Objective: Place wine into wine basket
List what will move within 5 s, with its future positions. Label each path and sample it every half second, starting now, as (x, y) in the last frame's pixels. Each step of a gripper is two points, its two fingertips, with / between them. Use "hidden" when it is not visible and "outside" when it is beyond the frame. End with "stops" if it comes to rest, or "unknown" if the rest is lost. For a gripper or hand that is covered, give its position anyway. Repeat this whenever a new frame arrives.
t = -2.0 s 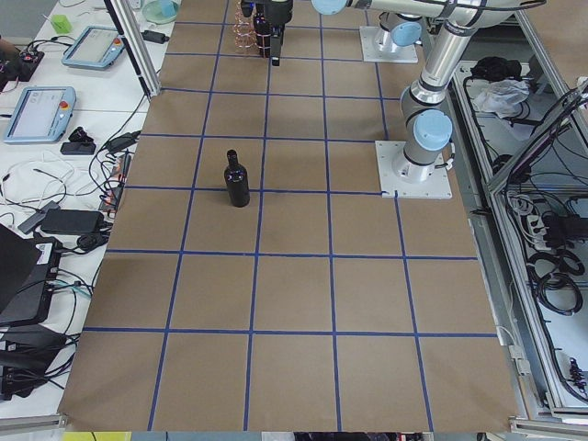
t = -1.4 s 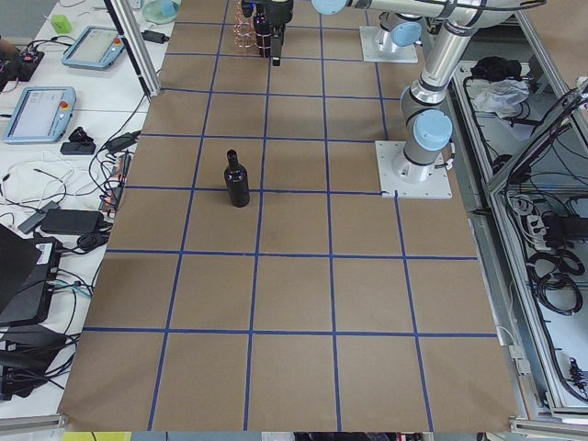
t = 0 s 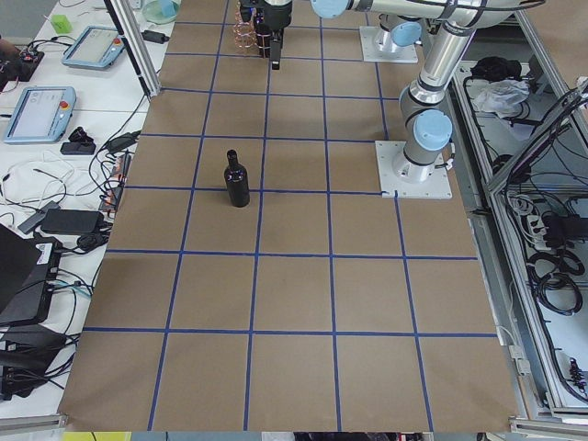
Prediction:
robot's left gripper: (276, 69)/(278, 50) (275, 72)/(277, 53) (269, 90)/(272, 70) (250, 123)/(256, 101) (234, 149)/(241, 126) (228, 162)/(235, 139) (228, 168)/(235, 146) (230, 169)/(236, 151) (233, 171)/(238, 157) stops

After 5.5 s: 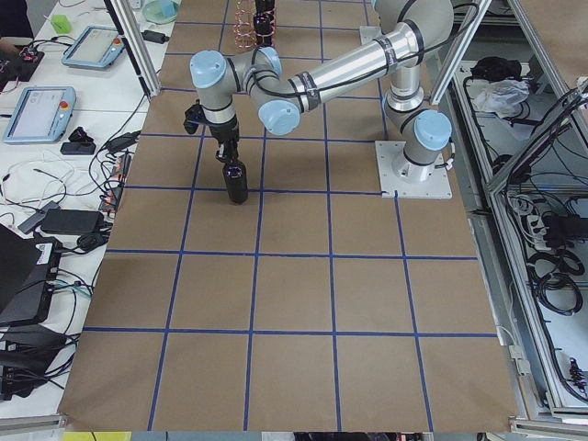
dark wine bottle: (235, 177) (238, 147) (249, 119) (274, 97) (298, 76) (302, 77) stops
robot's left gripper: (233, 164)/(235, 156) (235, 132)/(237, 125) (250, 97)/(251, 91) (281, 67)/(282, 61) (301, 59)/(301, 54) (305, 61)/(306, 55) (306, 63)/(307, 58) (306, 64)/(307, 59) (303, 63)/(305, 48) (289, 47)/(291, 30) (271, 63)/(271, 45)

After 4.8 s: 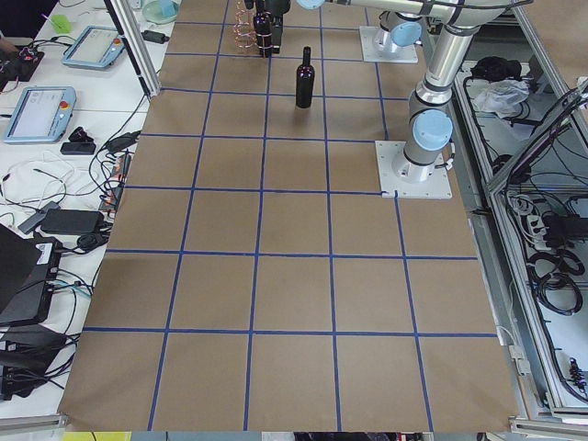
robot's left gripper: (277, 52)/(277, 34) (268, 73)/(267, 54) (267, 81)/(264, 61) (269, 84)/(265, 64) (272, 85)/(268, 65) (274, 86)/(269, 66) (274, 84)/(270, 64) stops
robot's right gripper: outside outside outside outside outside outside (284, 16)/(287, 1) (304, 52)/(308, 36) (312, 63)/(315, 47) (310, 60)/(312, 53) (308, 59)/(310, 53)

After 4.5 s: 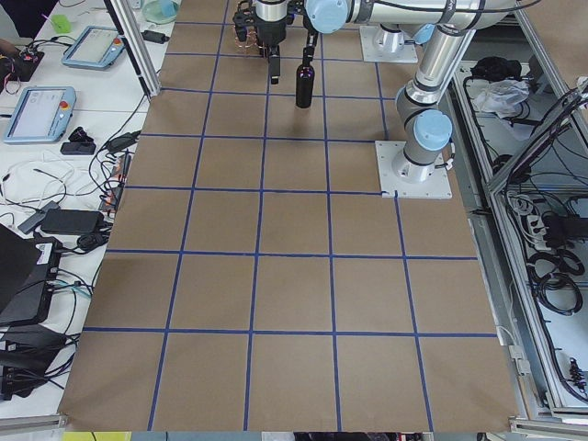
dark wine bottle: (305, 81) (305, 81) (305, 81) (304, 78) (301, 72) (298, 59) (295, 20) hidden hidden hidden hidden
robot's left gripper: (275, 84)/(272, 64) (275, 82)/(273, 63) (275, 82)/(273, 62) (276, 82)/(274, 62) (277, 81)/(275, 61) (279, 79)/(277, 60) (279, 79)/(278, 60) (281, 79)/(279, 60) (281, 78)/(279, 58) stops
robot's right gripper: (310, 60)/(312, 53) (308, 59)/(310, 53) (306, 61)/(309, 47) (303, 59)/(306, 49) (303, 57)/(304, 51) (296, 36)/(297, 31) outside outside outside outside outside

